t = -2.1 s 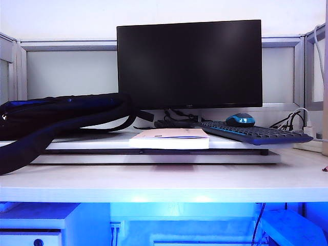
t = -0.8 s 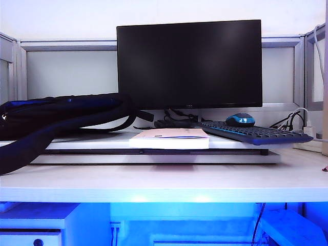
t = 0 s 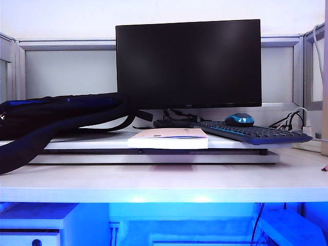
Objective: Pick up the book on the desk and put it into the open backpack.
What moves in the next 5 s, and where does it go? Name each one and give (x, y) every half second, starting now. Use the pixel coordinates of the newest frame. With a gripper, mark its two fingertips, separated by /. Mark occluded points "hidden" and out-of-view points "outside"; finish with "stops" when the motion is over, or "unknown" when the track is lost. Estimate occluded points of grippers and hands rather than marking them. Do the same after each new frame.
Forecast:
pink paperback book: (169, 138) (169, 138) (169, 138) (169, 138) (169, 138) (169, 138) (169, 138) (164, 136) (158, 132) (156, 130) (153, 123)
robot's left gripper: outside outside outside (36, 46)/(44, 5) (14, 46)/(21, 7) (17, 50)/(24, 11) (19, 61)/(28, 23) (31, 68)/(40, 33) (48, 73)/(56, 41) (44, 98)/(55, 66) (33, 109)/(46, 79)
robot's right gripper: outside outside outside (244, 53)/(252, 93) (210, 83)/(221, 123) (207, 120)/(224, 157) (195, 123)/(208, 157) (191, 133)/(193, 139) (187, 125)/(189, 131) (185, 120)/(186, 126) (182, 111)/(183, 117)

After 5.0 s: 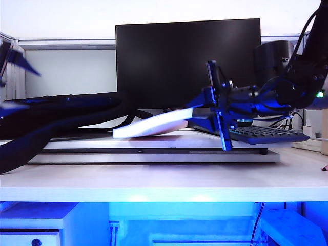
pink paperback book: (153, 124) (148, 104) (147, 76) (148, 43) (145, 57) (143, 54) (137, 57) (123, 65) (101, 75) (92, 84) (93, 112)
black backpack: (57, 119) (58, 118) (60, 115) (63, 109) (65, 104) (67, 100) (70, 97) (75, 95) (79, 92) (80, 93) (77, 116)
robot's left gripper: (33, 111)/(45, 81) (35, 107)/(48, 78) (66, 98)/(71, 86) (71, 74)/(71, 73) (78, 59)/(78, 59) (85, 45)/(85, 44) (84, 37)/(83, 36) (112, 30)/(111, 30) (120, 19)/(120, 18) (123, 17)/(122, 16) (86, 39)/(86, 29)
robot's right gripper: (183, 112)/(184, 118) (178, 93)/(179, 100) (176, 60)/(176, 67) (179, 29)/(180, 36) (161, 38)/(163, 44) (161, 18)/(162, 24) (161, 42)/(163, 48) (144, 47)/(146, 52) (121, 63)/(122, 69) (110, 65)/(111, 76) (108, 49)/(112, 84)

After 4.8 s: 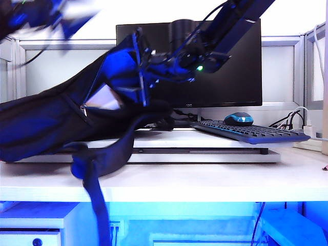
pink paperback book: (92, 109) (93, 119) (94, 128) stops
black backpack: (78, 114) (76, 120) (76, 131) stops
robot's left gripper: (105, 15)/(103, 4) (79, 77)/(82, 69) (85, 55)/(87, 44) outside outside outside outside outside outside outside outside
robot's right gripper: (109, 55)/(113, 88) (102, 29)/(104, 68) (146, 32)/(160, 57) (191, 9)/(208, 17) outside outside outside outside outside outside outside

